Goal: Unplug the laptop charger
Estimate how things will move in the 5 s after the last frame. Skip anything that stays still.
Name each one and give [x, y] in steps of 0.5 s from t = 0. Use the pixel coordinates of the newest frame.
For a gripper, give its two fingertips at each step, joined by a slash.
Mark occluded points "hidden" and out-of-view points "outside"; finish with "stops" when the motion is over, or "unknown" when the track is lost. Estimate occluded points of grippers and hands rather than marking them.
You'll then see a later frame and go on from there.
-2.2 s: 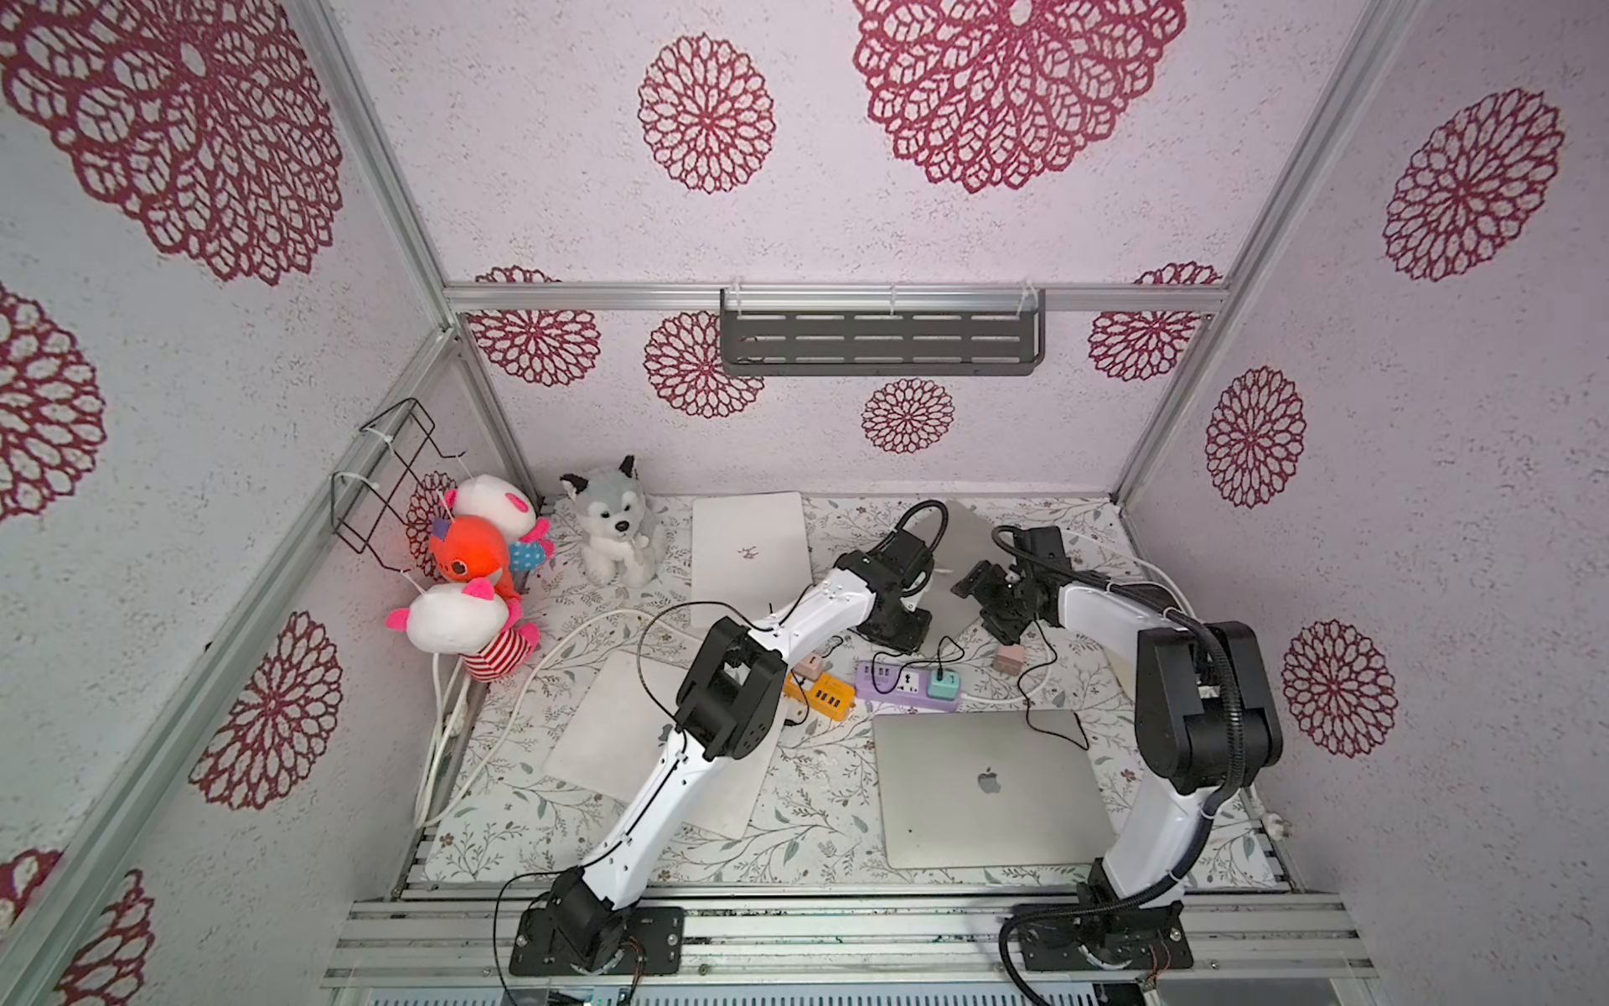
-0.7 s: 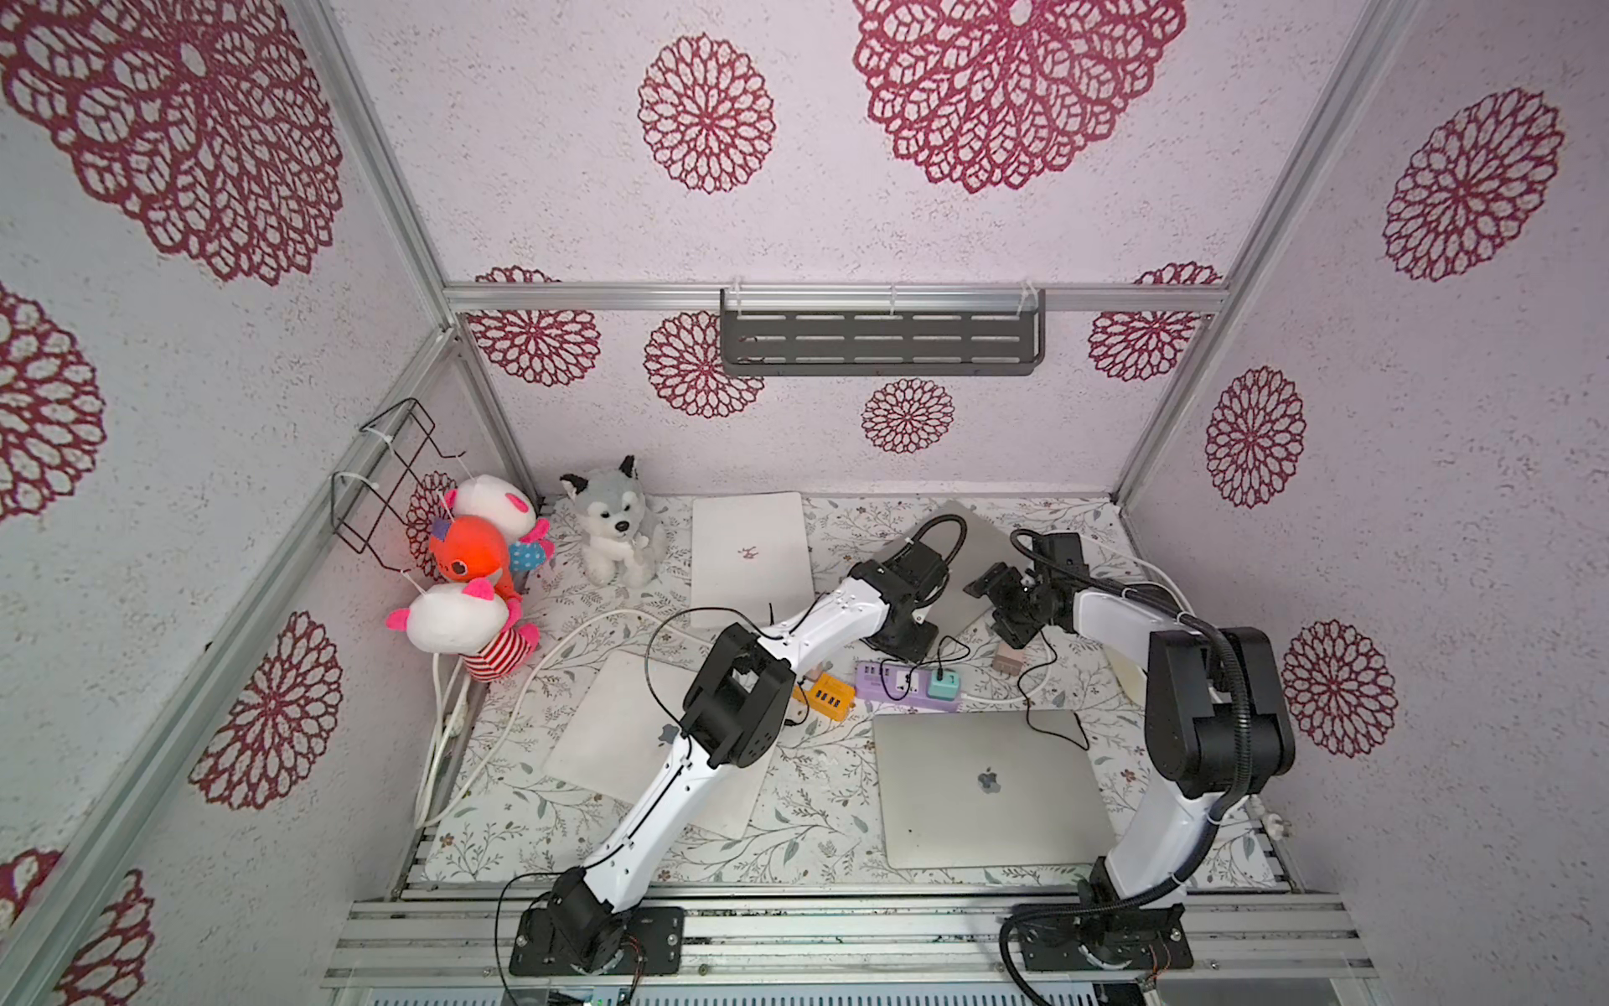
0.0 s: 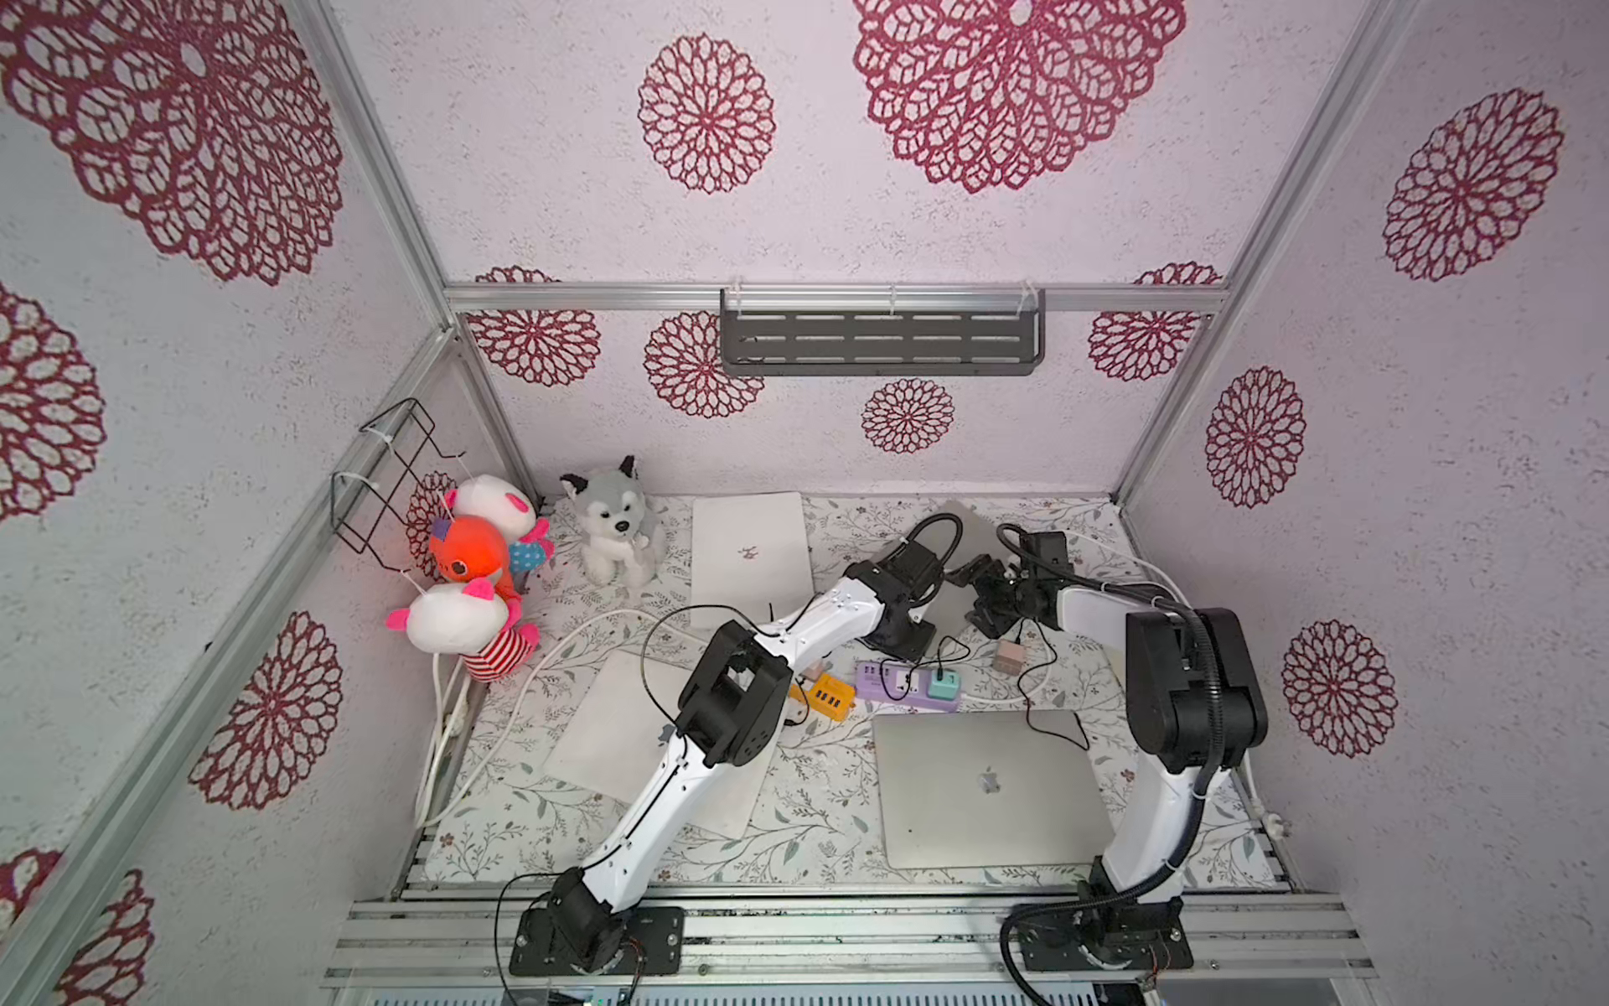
robot's left gripper: [903, 648]/[907, 650] [902, 648]/[906, 650] [902, 647]/[906, 649] [895, 649]/[899, 651] [883, 645]/[885, 647] [874, 645]/[875, 645] [869, 636]/[873, 638] [866, 627]/[883, 632] [870, 603]/[882, 605] [871, 634]/[872, 634] [868, 662]/[868, 662]
robot's right gripper: [946, 576]/[966, 612] [944, 571]/[960, 608] [944, 570]/[960, 607] [944, 570]/[960, 607] [944, 570]/[960, 607] [944, 570]/[960, 607] [945, 576]/[963, 612] [959, 581]/[985, 616] [967, 582]/[1013, 605] [949, 654]/[1002, 668] [928, 674]/[978, 684]

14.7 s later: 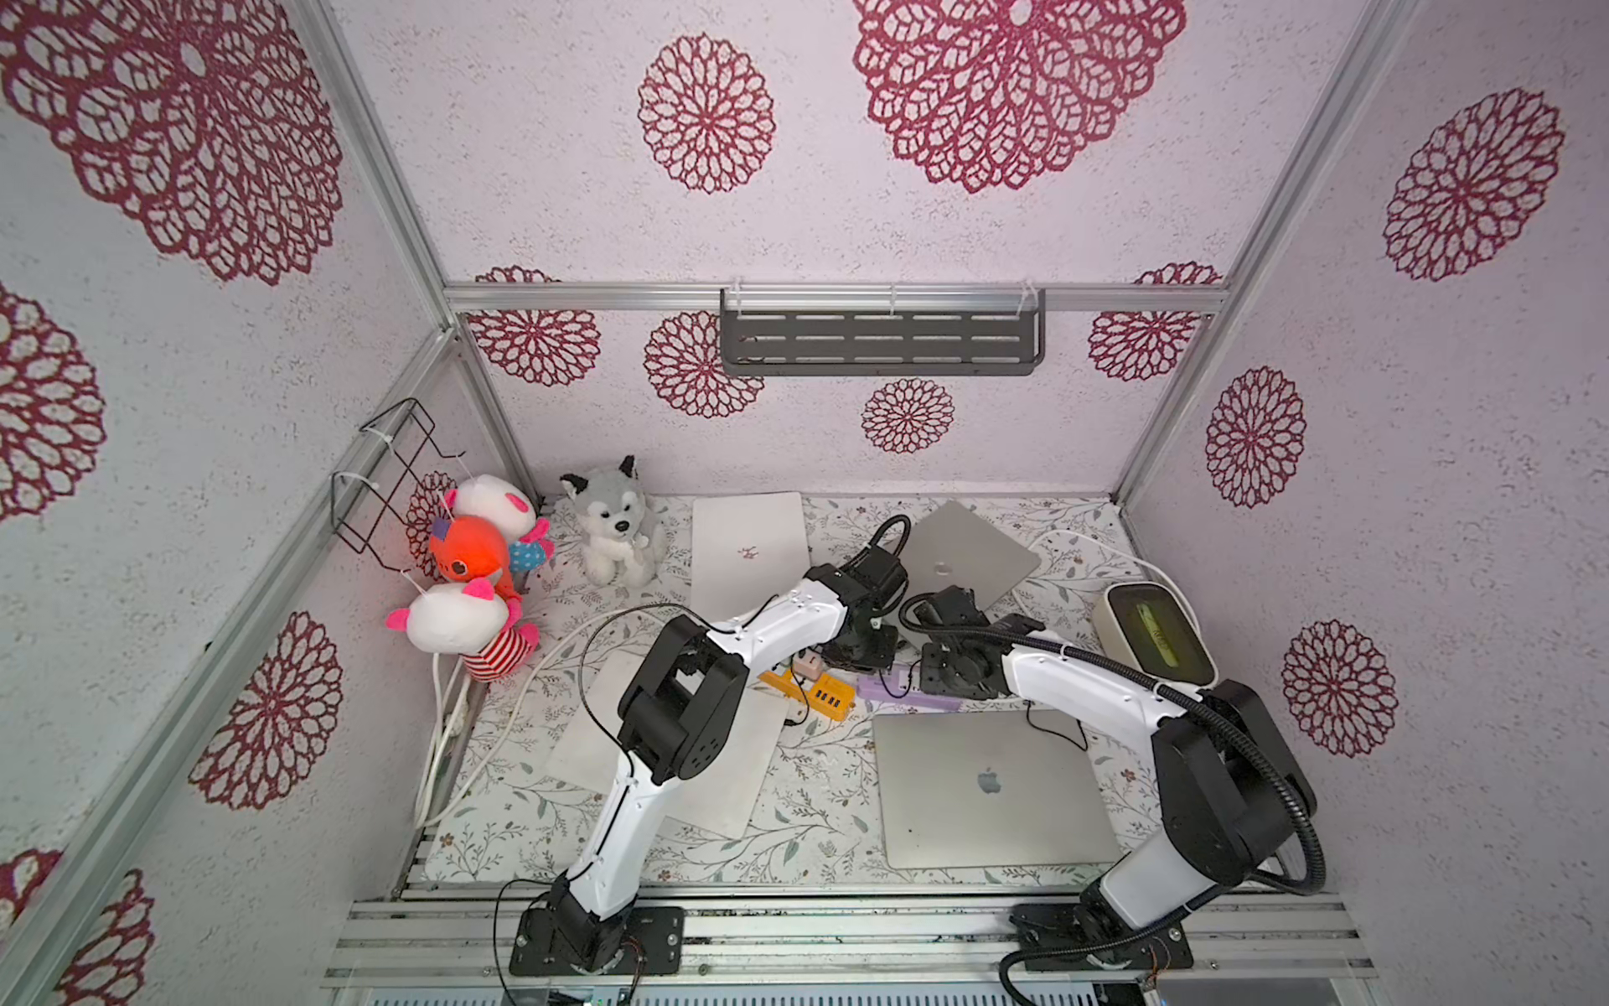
teal charger brick: hidden hidden hidden hidden [948, 629] [928, 636] [925, 641] [923, 646] [897, 690] [857, 739] [845, 765]
black charger cable: [915, 666] [915, 666] [928, 669] [928, 666] [940, 666] [915, 687] [911, 684] [908, 682] hidden hidden [885, 749]
robot's left gripper: [871, 668]/[872, 668] [871, 668]/[872, 668] [872, 668]/[872, 668] [875, 657]/[876, 657] [860, 608]/[861, 608] [820, 604]/[821, 604] [786, 607]/[787, 607] [773, 615]/[773, 615] [757, 626]/[757, 626] [742, 632]/[743, 632] [742, 640]/[742, 640]
robot's right gripper: [932, 676]/[959, 679] [932, 676]/[958, 679] [953, 644]/[981, 647] [944, 638]/[972, 643] [937, 624]/[965, 630] [917, 633]/[944, 637] [880, 613]/[907, 616] [910, 639]/[938, 641] [888, 703]/[916, 702] [846, 742]/[872, 740] [830, 766]/[856, 763]

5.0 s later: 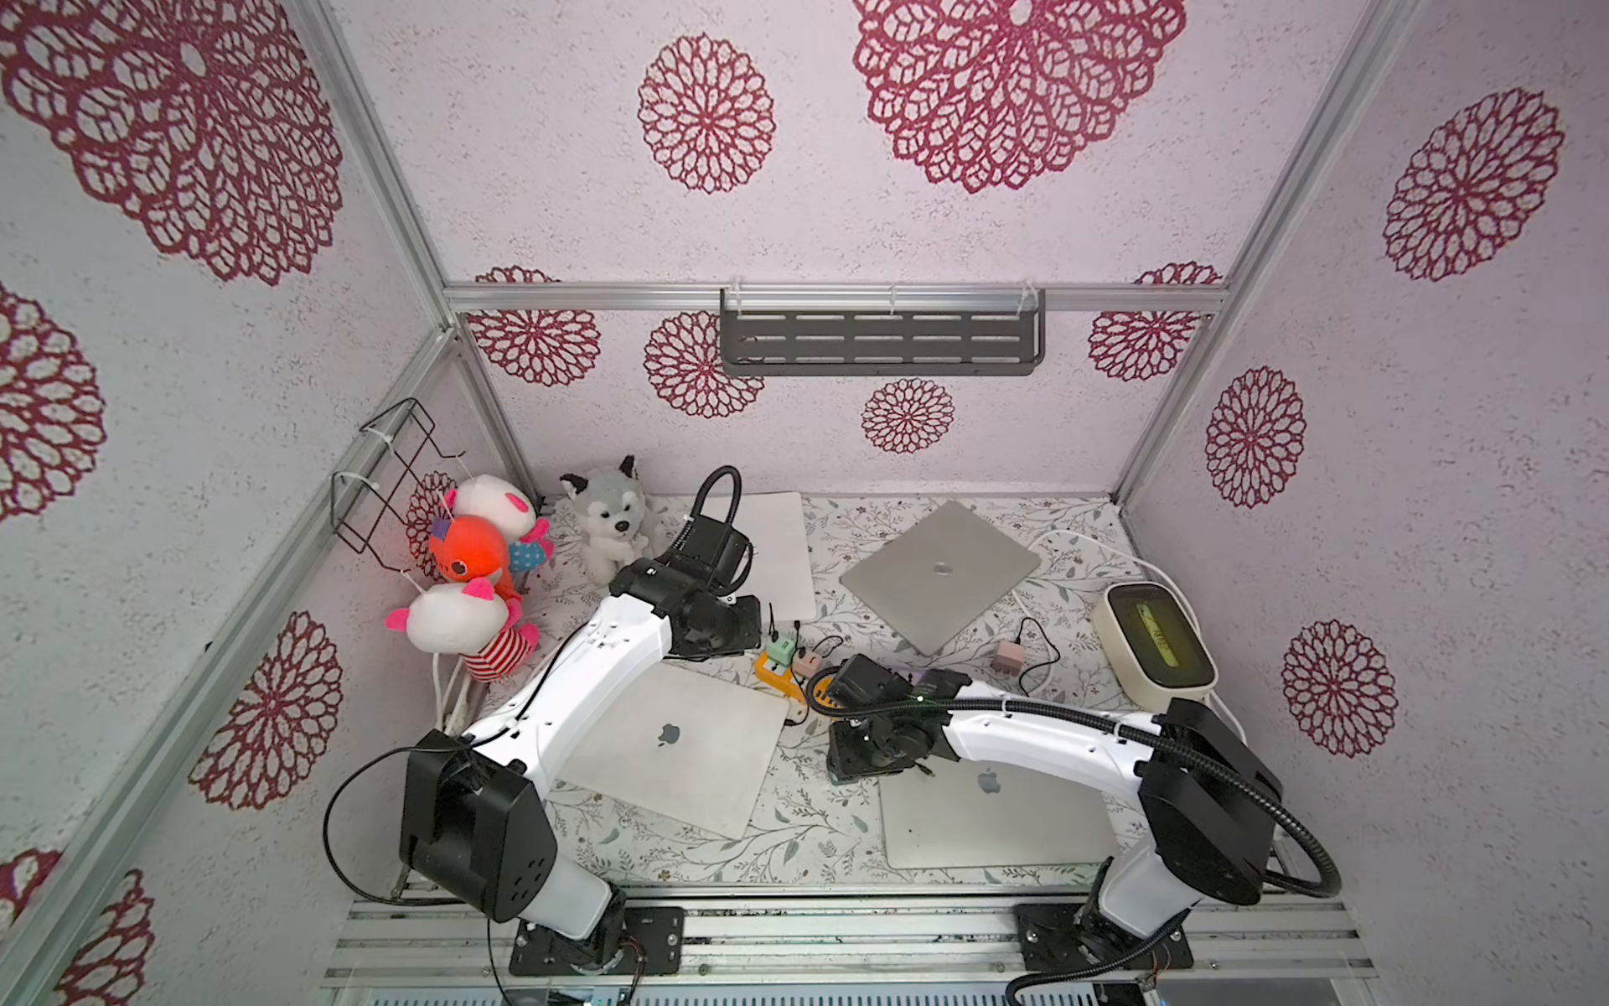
teal charger brick: [845, 765] [837, 785] [835, 795] [835, 792] [832, 790] [830, 790] [824, 792] [822, 791] [820, 785] hidden hidden
robot's right gripper: [830, 766]/[856, 763] [823, 783]/[850, 777] [820, 793]/[846, 785] [817, 792]/[843, 783] [813, 789]/[838, 778] [811, 789]/[836, 778] [797, 794]/[831, 778] [793, 785]/[836, 766] [800, 764]/[836, 751] [805, 710]/[841, 705] [799, 780]/[835, 764]

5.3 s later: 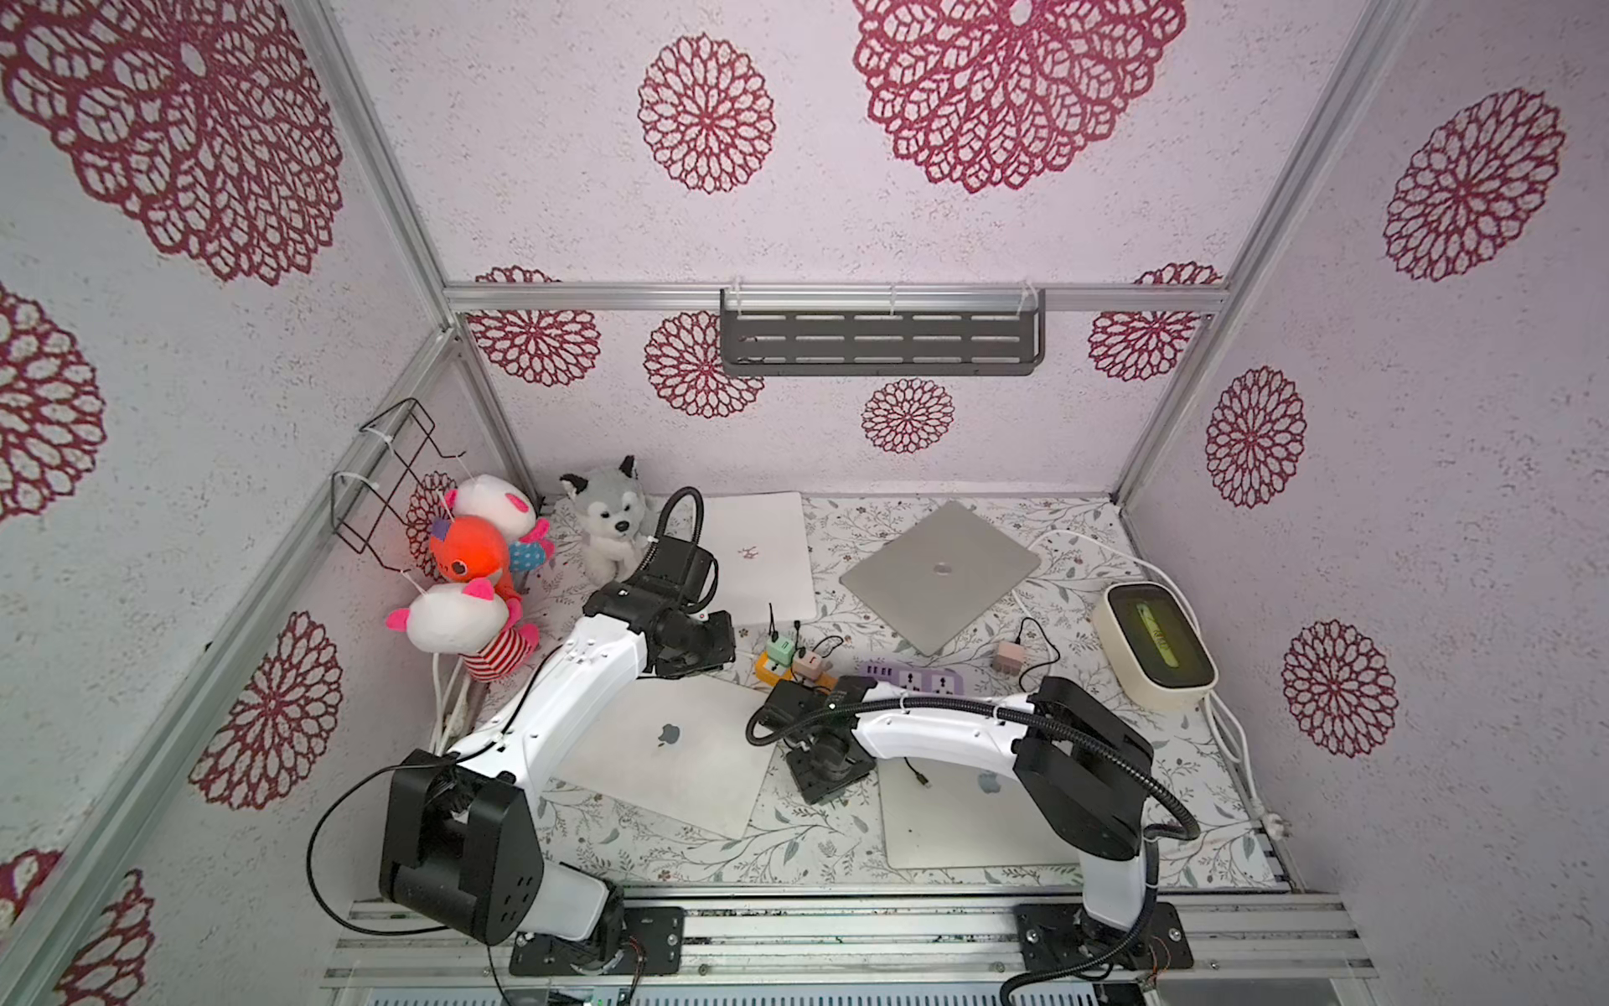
robot's left gripper: [719, 657]/[724, 656] [720, 654]/[725, 653] [723, 658]/[728, 657] [723, 670]/[728, 668] [705, 690]/[710, 688] [705, 690]/[710, 688] [707, 692]/[712, 690] [708, 697]/[713, 694] [711, 699]/[716, 697] stops
robot's right gripper: [811, 786]/[837, 774] [832, 811]/[857, 798] [816, 782]/[858, 760] [800, 703]/[836, 677] [765, 695]/[777, 683] [781, 710]/[792, 698] [789, 719]/[798, 708] stops

